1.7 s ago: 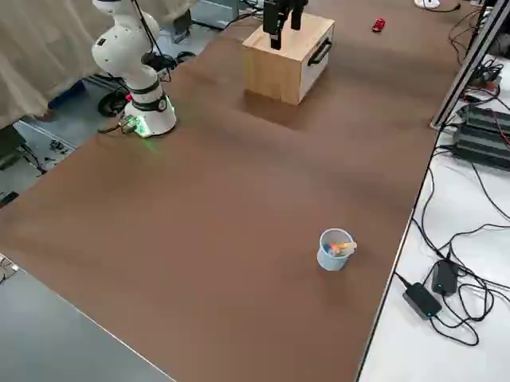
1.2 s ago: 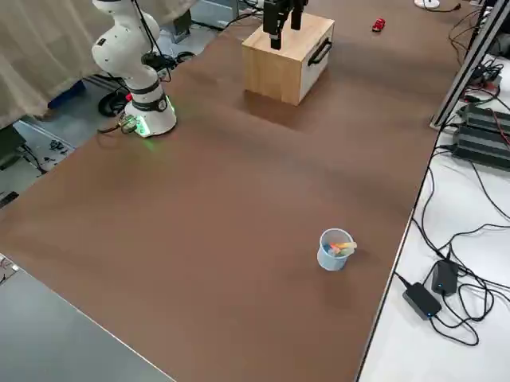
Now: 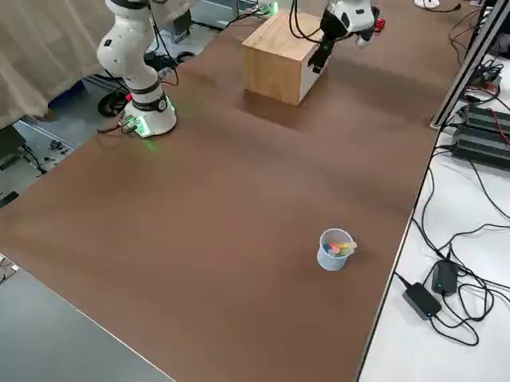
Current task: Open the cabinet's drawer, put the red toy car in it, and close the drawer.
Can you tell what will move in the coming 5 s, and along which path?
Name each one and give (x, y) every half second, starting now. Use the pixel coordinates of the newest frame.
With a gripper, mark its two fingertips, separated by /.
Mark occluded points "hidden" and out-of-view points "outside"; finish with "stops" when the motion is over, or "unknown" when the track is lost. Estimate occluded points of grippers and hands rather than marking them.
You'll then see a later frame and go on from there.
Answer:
robot's left gripper: outside outside (343, 8)/(343, 8) (337, 14)/(337, 14) (331, 23)/(332, 23) stops
robot's right gripper: (317, 71)/(324, 51) (327, 69)/(331, 47) (338, 61)/(336, 35) (340, 64)/(333, 41) (337, 64)/(326, 44) (332, 70)/(323, 50) (331, 72)/(322, 52) (326, 73)/(318, 54) (324, 73)/(318, 56) (326, 66)/(320, 48) (325, 64)/(319, 46)

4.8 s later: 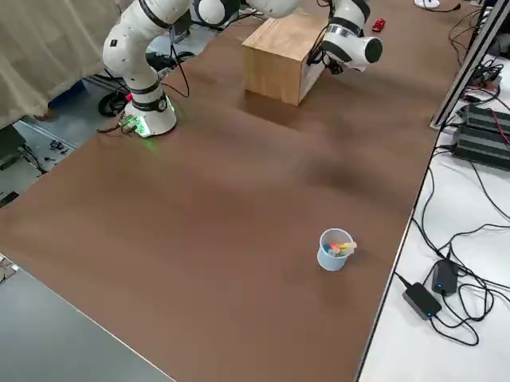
robot's right gripper: (326, 65)/(321, 47) (323, 64)/(318, 46) (322, 64)/(318, 48) (320, 61)/(317, 50) (319, 60)/(317, 52) (321, 61)/(320, 54) (323, 61)/(321, 53) (323, 59)/(321, 54) (323, 59)/(321, 54) (323, 59)/(321, 54) (328, 60)/(327, 56)

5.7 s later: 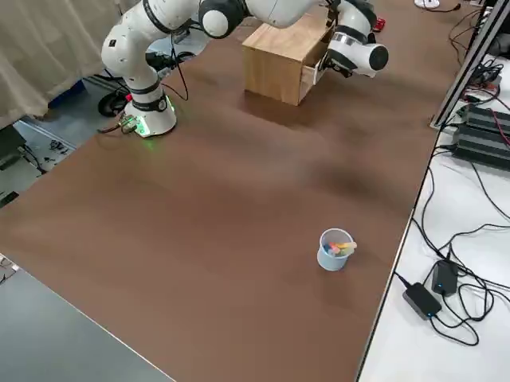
wooden drawer with black handle: (305, 49) (311, 50) (315, 51) stops
robot's left gripper: (330, 21)/(330, 21) (330, 21)/(330, 20) (330, 20)/(330, 20) (330, 20)/(330, 20) (330, 20)/(330, 20) (335, 15)/(336, 15) outside outside outside outside (399, 3)/outside
robot's right gripper: (336, 62)/(335, 57) (342, 63)/(340, 58) (346, 65)/(345, 59) (348, 65)/(347, 59) (351, 66)/(349, 57) (357, 64)/(354, 46) (365, 65)/(361, 42) (357, 79)/(353, 53) (347, 87)/(349, 60) (346, 74)/(350, 47) (344, 68)/(352, 43)

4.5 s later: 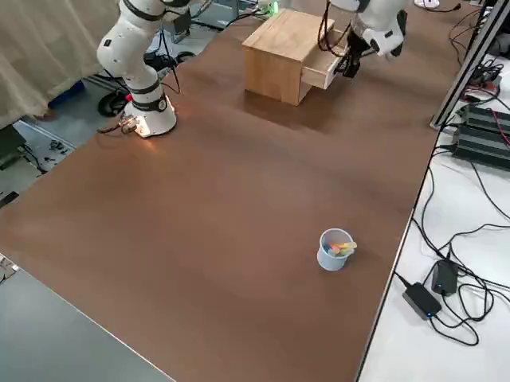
robot's left gripper: outside (399, 3)/outside (394, 8)/(379, 2) (391, 16)/(377, 10) (386, 22)/(376, 18) (392, 17)/(385, 15) (395, 4)/(387, 2) (383, 8)/(374, 5) (358, 17)/(349, 14) (343, 29)/(334, 26) (343, 37)/(334, 33)
robot's right gripper: (346, 74)/(350, 47) (344, 68)/(352, 43) (347, 69)/(358, 45) (347, 72)/(358, 49) (341, 85)/(353, 64) (337, 81)/(350, 60) (326, 83)/(340, 62) (327, 75)/(341, 55) (325, 69)/(339, 50) (317, 71)/(331, 53) (316, 71)/(330, 53)

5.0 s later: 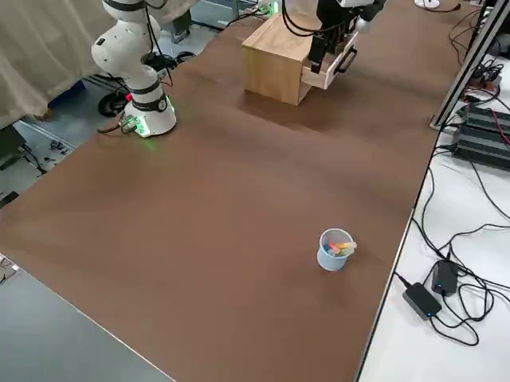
robot's left gripper: (343, 37)/(334, 33) (340, 42)/(332, 38) (338, 45)/(330, 41) (339, 47)/(331, 43) (343, 46)/(328, 38) (353, 21)/(336, 14) outside outside outside outside outside
robot's right gripper: (316, 71)/(330, 53) (316, 70)/(328, 51) (319, 64)/(328, 46) (320, 69)/(329, 50) (322, 70)/(331, 51) (329, 74)/(338, 53) (341, 73)/(351, 52) (347, 70)/(350, 65) (344, 69)/(345, 68) (337, 70)/(337, 70) (334, 70)/(334, 70)

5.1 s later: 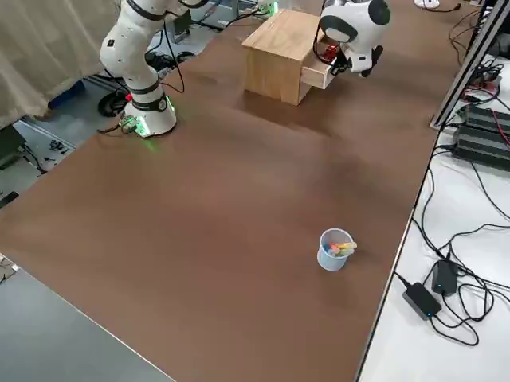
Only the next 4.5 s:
red toy car: (329, 53) (318, 51) hidden hidden hidden hidden hidden hidden hidden hidden
wooden drawer with black handle: (314, 51) (303, 48) (298, 46) (294, 45) stops
robot's right gripper: (334, 70)/(334, 70) (323, 66)/(323, 65) (310, 62)/(310, 62) (308, 61)/(308, 61) (317, 71)/(324, 60) (331, 92)/(345, 74) (333, 94)/(347, 77) (316, 82)/(335, 62) (302, 74)/(322, 53) (290, 63)/(308, 44)

